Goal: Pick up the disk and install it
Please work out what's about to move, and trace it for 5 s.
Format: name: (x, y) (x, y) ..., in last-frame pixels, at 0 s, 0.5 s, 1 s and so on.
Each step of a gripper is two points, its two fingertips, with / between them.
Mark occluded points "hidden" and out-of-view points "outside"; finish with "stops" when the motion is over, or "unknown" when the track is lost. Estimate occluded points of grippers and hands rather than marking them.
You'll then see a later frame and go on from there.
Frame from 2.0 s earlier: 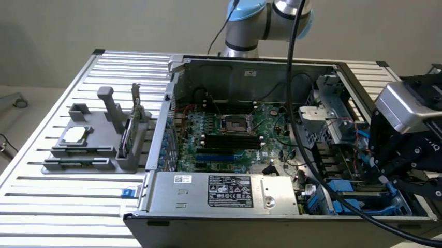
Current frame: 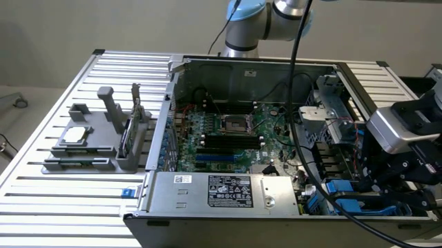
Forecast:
gripper: (361, 191)/(361, 191) (360, 191)/(360, 191) (360, 192)/(360, 192) (360, 190)/(360, 191) (365, 186)/(365, 186) (370, 180)/(371, 181) (370, 171)/(378, 183) (368, 163)/(383, 187) stops

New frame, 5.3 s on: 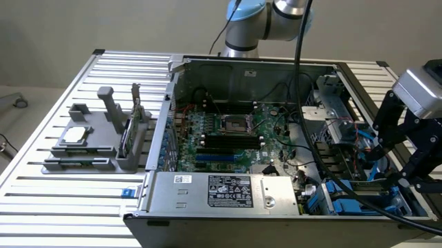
gripper: (369, 163)/(383, 187) (371, 163)/(382, 187) (372, 162)/(382, 186) (374, 162)/(381, 186) (375, 162)/(380, 186) (377, 162)/(380, 185) (379, 163)/(379, 185) (381, 163)/(379, 184) (383, 164)/(378, 184) (385, 165)/(378, 183) (387, 166)/(377, 183)

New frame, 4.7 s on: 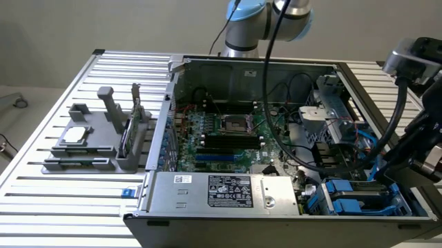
gripper: (386, 165)/(378, 183) (388, 166)/(377, 183) (390, 167)/(377, 182) (391, 169)/(376, 182) (393, 170)/(376, 181) (395, 172)/(376, 181) (396, 173)/(375, 181) (396, 174)/(374, 180) (396, 176)/(373, 180) stops

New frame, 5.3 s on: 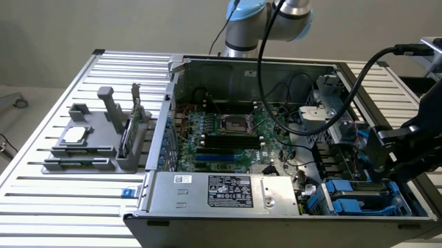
gripper: (395, 179)/(370, 179) (395, 179)/(370, 179) (395, 179)/(370, 179) (395, 179)/(370, 179) (395, 179)/(370, 179) (392, 181)/(372, 179) (385, 182)/(378, 181) (384, 182)/(380, 181) (385, 184)/(378, 182) stops

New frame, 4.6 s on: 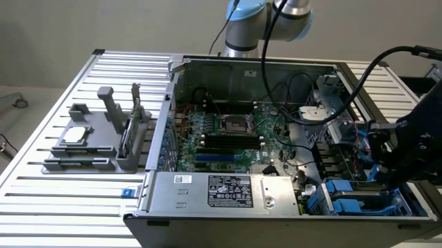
gripper: (387, 186)/(377, 182) (387, 187)/(377, 182) (386, 189)/(376, 183) (384, 191)/(375, 185) (382, 193)/(373, 187) (380, 194)/(372, 187) (379, 192)/(371, 186) (379, 191)/(371, 184) (379, 189)/(371, 183) stops

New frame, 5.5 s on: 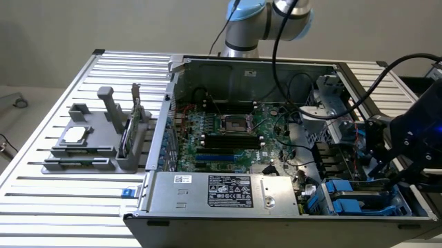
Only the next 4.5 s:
gripper: (384, 186)/(371, 176) (386, 185)/(373, 175) (385, 184)/(372, 174) (383, 182)/(371, 172) (385, 182)/(373, 171) (386, 181)/(374, 171) (384, 180)/(374, 171) (379, 177)/(375, 174) (376, 176)/(372, 173) (371, 174)/(367, 170)

